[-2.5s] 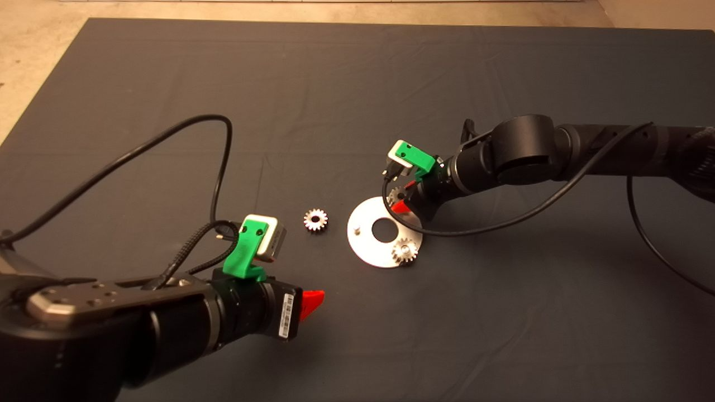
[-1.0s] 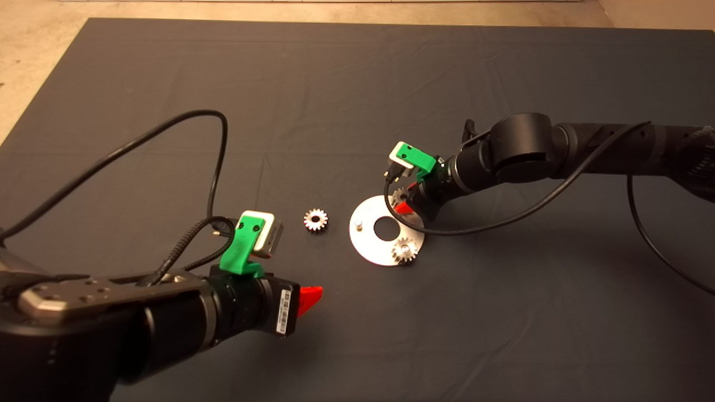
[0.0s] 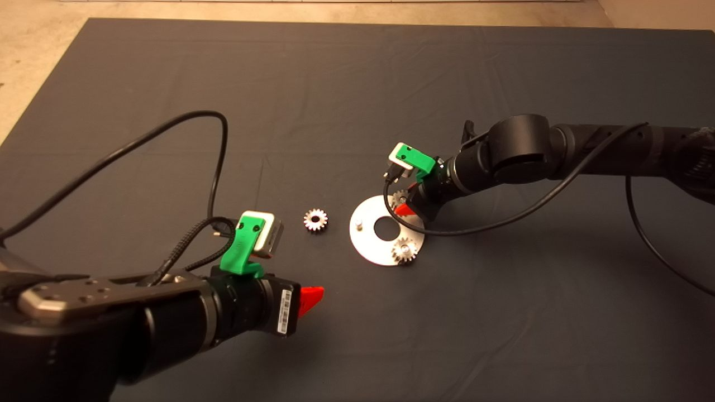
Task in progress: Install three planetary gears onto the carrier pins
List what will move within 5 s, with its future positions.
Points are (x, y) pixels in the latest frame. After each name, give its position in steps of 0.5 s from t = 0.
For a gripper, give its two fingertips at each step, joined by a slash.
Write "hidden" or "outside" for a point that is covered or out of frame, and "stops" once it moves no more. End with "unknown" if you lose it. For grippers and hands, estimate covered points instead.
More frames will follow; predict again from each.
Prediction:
robot's left gripper: (276, 283)/(315, 291) (276, 283)/(315, 291) (276, 283)/(315, 291) (275, 273)/(315, 281) (279, 248)/(319, 257) (284, 209)/(325, 217) (292, 224)/(330, 230) (304, 222)/(337, 229) (305, 232)/(336, 247) (295, 235)/(323, 252) (287, 229)/(315, 245)
robot's right gripper: (398, 208)/(408, 192) (399, 211)/(410, 193) (403, 214)/(415, 195) (413, 198)/(427, 179) (449, 147)/(464, 127) (466, 109)/(483, 85) (476, 111)/(493, 86) (477, 109)/(494, 83) (477, 98)/(496, 74) (476, 94)/(494, 70) (469, 86)/(487, 62)

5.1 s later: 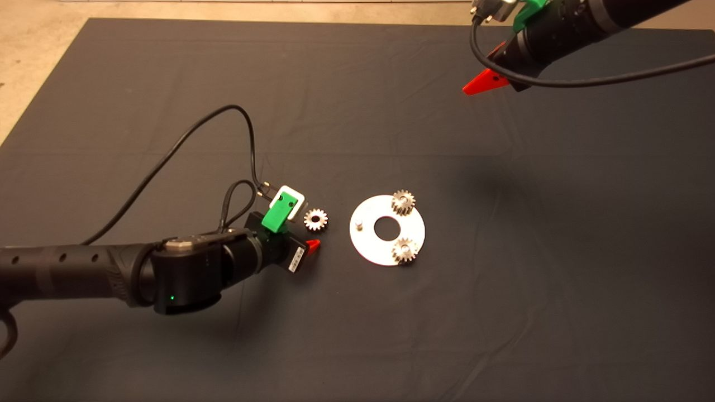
robot's left gripper: (287, 226)/(314, 242) (286, 215)/(313, 232) (296, 214)/(322, 231) (301, 209)/(328, 225) (301, 208)/(328, 224) (301, 208)/(328, 223) (301, 210)/(328, 225) (300, 214)/(329, 229) (301, 214)/(329, 229) (298, 218)/(326, 233) (299, 220)/(326, 235)
robot's right gripper: (468, 86)/(486, 63) (454, 94)/(471, 72) (448, 94)/(464, 71) (449, 98)/(465, 76) (448, 99)/(464, 77) (448, 99)/(464, 77) (449, 98)/(465, 76) (448, 98)/(464, 76) (447, 101)/(462, 79) stops

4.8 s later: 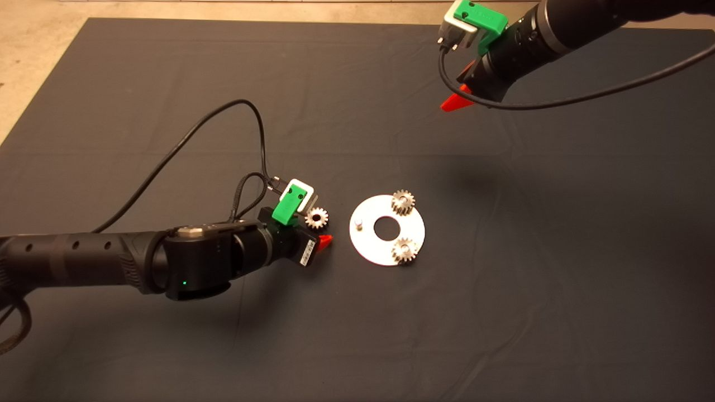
robot's left gripper: (299, 221)/(326, 236) (297, 217)/(324, 232) (299, 218)/(323, 231) (301, 218)/(322, 230) (303, 218)/(324, 230) (305, 217)/(324, 228) (310, 218)/(325, 226) (311, 218)/(324, 226) (311, 218)/(323, 225) (308, 221)/(319, 228) (313, 218)/(324, 225)

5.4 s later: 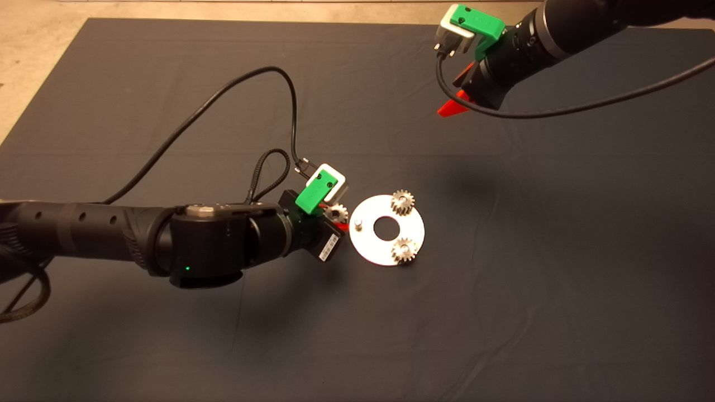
small silver gear: (336, 214) (338, 214) (338, 214) (340, 215) (355, 217) (357, 218) (359, 223) (360, 226) (361, 226) (361, 223) (361, 217)
robot's left gripper: (329, 215)/(340, 223) (332, 216)/(342, 223) (332, 216)/(342, 224) (333, 216)/(343, 223) (347, 216)/(357, 223) (350, 221)/(360, 228) (352, 228)/(361, 235) (355, 227)/(364, 234) (355, 226)/(365, 233) (355, 223)/(364, 230) (355, 218)/(364, 226)
robot's right gripper: (442, 109)/(456, 85) (470, 111)/(485, 87) (525, 144)/(539, 120) (574, 214)/(586, 186) (572, 216)/(583, 188) stops

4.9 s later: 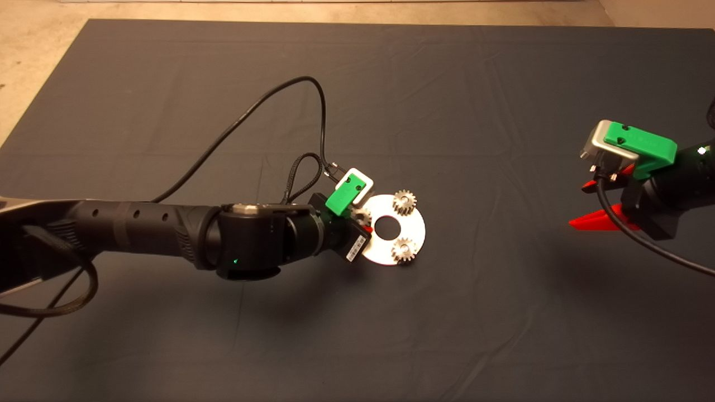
robot's right gripper: (575, 220)/(586, 191) (575, 220)/(586, 191) (574, 219)/(585, 191) (570, 211)/(582, 184) (559, 204)/(571, 177) (554, 201)/(566, 175) (548, 198)/(561, 172) stops

